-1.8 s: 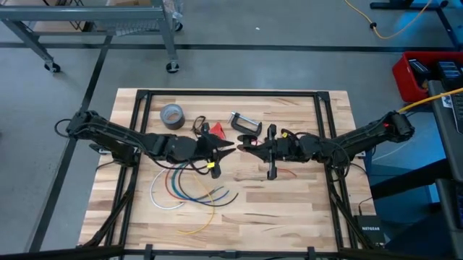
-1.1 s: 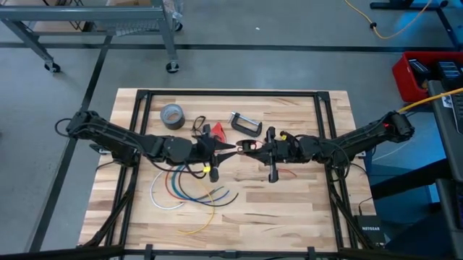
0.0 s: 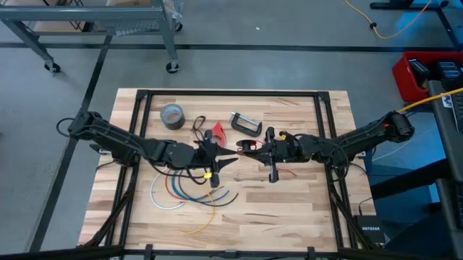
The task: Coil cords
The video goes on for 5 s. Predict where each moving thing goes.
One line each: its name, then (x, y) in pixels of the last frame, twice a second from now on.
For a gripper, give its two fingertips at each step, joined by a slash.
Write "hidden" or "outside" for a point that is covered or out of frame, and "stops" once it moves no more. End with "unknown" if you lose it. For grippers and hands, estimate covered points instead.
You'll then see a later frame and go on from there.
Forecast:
black wire spool: (246, 147) (246, 147) (245, 147) (224, 147) (214, 173) (224, 170) (228, 168) (228, 169) (227, 169) (227, 169) (230, 170)
red wire: (269, 162) (269, 162) (269, 162) (261, 155) (251, 164) stops
robot's left gripper: (237, 152)/(238, 157) (240, 150)/(241, 155) (242, 151)/(242, 151) (219, 151)/(219, 151) (204, 176)/(204, 176) (219, 172)/(219, 172) (224, 169)/(224, 169) (222, 171)/(222, 171) (222, 171)/(222, 171) (222, 171)/(222, 171) (227, 171)/(227, 171)
robot's right gripper: (246, 154)/(246, 154) (246, 154)/(246, 154) (246, 155)/(246, 153) (257, 148)/(257, 145) (254, 150)/(254, 148) (243, 154)/(243, 151) (238, 164)/(237, 161) stops

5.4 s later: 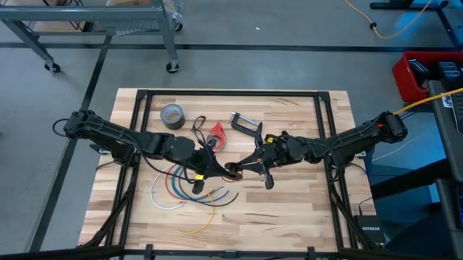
black wire spool: (233, 171) (233, 172) (233, 172) (233, 171) (238, 164) (246, 153) (253, 145) (257, 146) stops
red wire: (251, 166) (251, 166) (251, 165) (251, 164) (253, 163) (255, 160) stops
robot's left gripper: (229, 174)/(229, 174) (230, 174)/(230, 174) (231, 174)/(231, 174) (231, 173)/(231, 173) (226, 167)/(225, 172) (213, 168)/(213, 172) (229, 163)/(230, 167) (234, 150)/(236, 156) (196, 135)/(197, 138) (213, 147)/(213, 150) (236, 150)/(237, 154)
robot's right gripper: (238, 165)/(237, 163) (238, 168)/(238, 165) (238, 169)/(238, 166) (238, 168)/(238, 168) (238, 169)/(238, 169) (245, 152)/(245, 152) (260, 139)/(260, 139) (266, 141)/(266, 141) stops

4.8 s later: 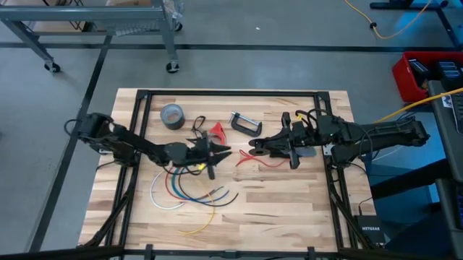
robot's left gripper: (231, 149)/(232, 152) (239, 151)/(240, 155) (242, 147)/(243, 151) (242, 146)/(244, 150) (242, 148)/(243, 152) (242, 148)/(243, 152) (243, 148)/(244, 151) (243, 146)/(244, 148) (244, 146)/(244, 147) (237, 149)/(237, 149) (234, 145)/(234, 145)
robot's right gripper: (263, 142)/(263, 142) (264, 140)/(264, 140) (264, 139)/(264, 139) (259, 140)/(259, 139) (259, 139)/(259, 139) (260, 138)/(260, 138) (260, 137)/(260, 137) (260, 137)/(260, 137) (258, 139)/(258, 139) (258, 152)/(258, 152) (258, 147)/(258, 147)

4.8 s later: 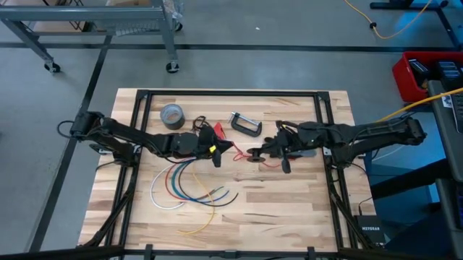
black wire spool: (256, 155) (252, 147) (251, 145) (247, 136) (242, 126) (239, 123) (237, 121) (238, 121) (249, 132) (250, 134) (250, 136)
robot's left gripper: (234, 144)/(234, 144) (234, 145)/(234, 145) (233, 141)/(233, 141) (236, 139)/(236, 139) (240, 146)/(240, 146) (240, 142)/(240, 142) (245, 144)/(245, 144) (243, 147)/(243, 147) (242, 145)/(242, 145) (240, 148)/(242, 151) (244, 161)/(246, 164)
robot's right gripper: (259, 151)/(259, 151) (256, 143)/(256, 143) (255, 142)/(255, 142) (253, 132)/(253, 132) (249, 125)/(249, 125) (246, 121)/(246, 121) (243, 118)/(243, 118) (245, 117)/(245, 117) (254, 130)/(255, 129) stops

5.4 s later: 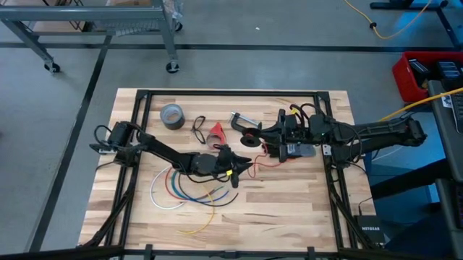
black wire spool: (251, 137) (249, 136) (247, 135) (245, 136) (244, 135) (242, 132) (242, 132) (242, 133) (242, 132) (242, 132) (246, 136)

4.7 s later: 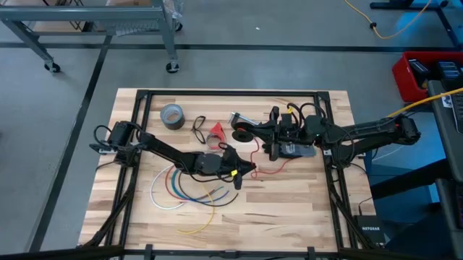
black wire spool: (242, 132) (248, 138) (255, 144) (257, 153) (256, 152) (255, 148) (253, 150) (250, 156) (252, 153) (253, 147) (247, 140)
red wire: (263, 162) (260, 165) (258, 167) (254, 162) (252, 161) (252, 163) (252, 163) (251, 163) (252, 162) (254, 161) (258, 162)
robot's left gripper: (255, 164)/(256, 166) (254, 167)/(254, 167) (244, 165)/(244, 165) (237, 151)/(237, 151) (242, 152)/(242, 152) (234, 156)/(234, 156) (229, 165)/(229, 165) (229, 154)/(229, 154) (230, 152)/(230, 152) (240, 148)/(240, 148) (248, 147)/(248, 147)
robot's right gripper: (248, 128)/(248, 128) (249, 130)/(249, 130) (259, 140)/(259, 140) (263, 150)/(263, 150) (259, 148)/(259, 147) (259, 146)/(259, 146) (259, 143)/(259, 143) (253, 152)/(253, 152) (257, 151)/(257, 151) (259, 145)/(259, 144) (252, 136)/(252, 135)

